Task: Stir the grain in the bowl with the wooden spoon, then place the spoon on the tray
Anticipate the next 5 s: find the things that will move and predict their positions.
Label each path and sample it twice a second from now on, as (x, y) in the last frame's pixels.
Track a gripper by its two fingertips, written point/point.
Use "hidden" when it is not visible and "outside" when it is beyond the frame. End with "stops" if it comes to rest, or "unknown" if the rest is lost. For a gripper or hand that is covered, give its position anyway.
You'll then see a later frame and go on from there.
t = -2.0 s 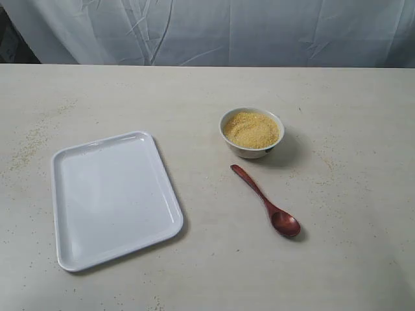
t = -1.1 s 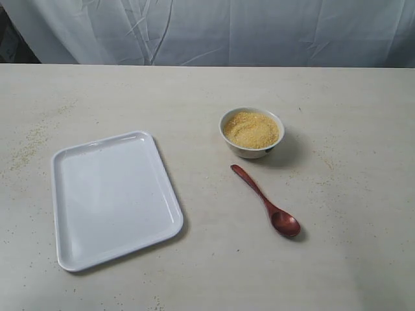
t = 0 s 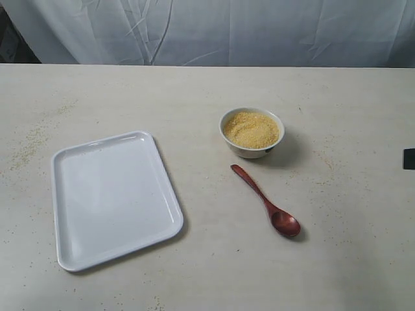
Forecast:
dark red wooden spoon: (269, 205) (269, 205) (272, 208) (275, 210) (272, 130) (264, 101) (256, 114) (261, 122) stops
robot's right gripper: outside (260, 172)/(267, 168) (247, 183)/(262, 176) (254, 192)/(261, 190) (279, 85)/(286, 89) (274, 88)/(278, 93) (269, 95)/(276, 105) (265, 94)/(285, 114) (358, 124)/(358, 124) (343, 128)/(343, 128) (391, 124)/(391, 124)

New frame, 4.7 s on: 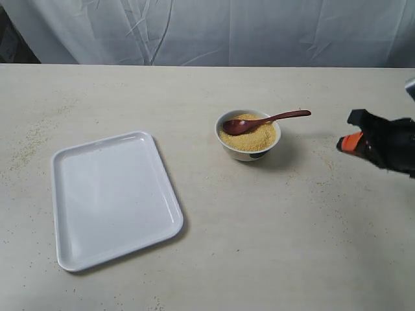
dark red wooden spoon: (261, 122) (261, 122) (261, 122) (261, 121) (261, 121) (262, 101) (262, 79) (260, 104) (248, 104) (255, 96) (259, 88)
robot's right gripper: (339, 143)/(339, 143) (409, 86)/(409, 86) (355, 117)/(357, 126) (296, 102)/(302, 128) (285, 98)/(288, 113) (293, 64)/(293, 67) (259, 36)/(262, 35) (241, 80)/(244, 79) (231, 72)/(233, 70) (243, 74)/(246, 73) (256, 68)/(259, 67)

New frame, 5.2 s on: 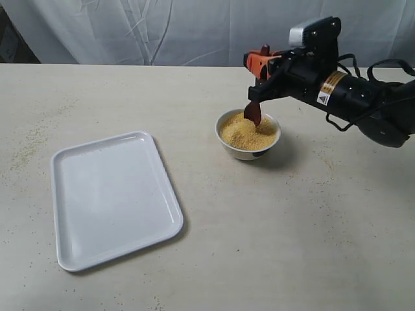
dark red wooden spoon: (257, 92) (254, 86) (252, 90) (249, 102) (258, 95) (265, 93) (265, 81) (195, 77) (115, 169) (109, 202) (113, 207)
robot's right gripper: (247, 58)/(250, 56) (232, 75)/(235, 74) (249, 74)/(252, 74) (238, 62)/(241, 62) (252, 60)/(255, 59) (255, 71)/(258, 71) (258, 50)/(261, 49) (196, 19)/(199, 20) (77, 122)/(80, 123) (89, 143)/(130, 137) (72, 72)/(72, 72)

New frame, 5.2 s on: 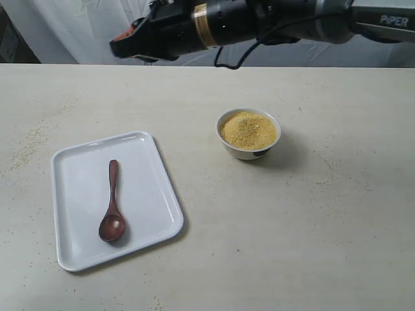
robot's right gripper: (110, 47)/(110, 47) (248, 20)/(248, 20) (334, 133)/(334, 133) outside outside outside outside outside stops

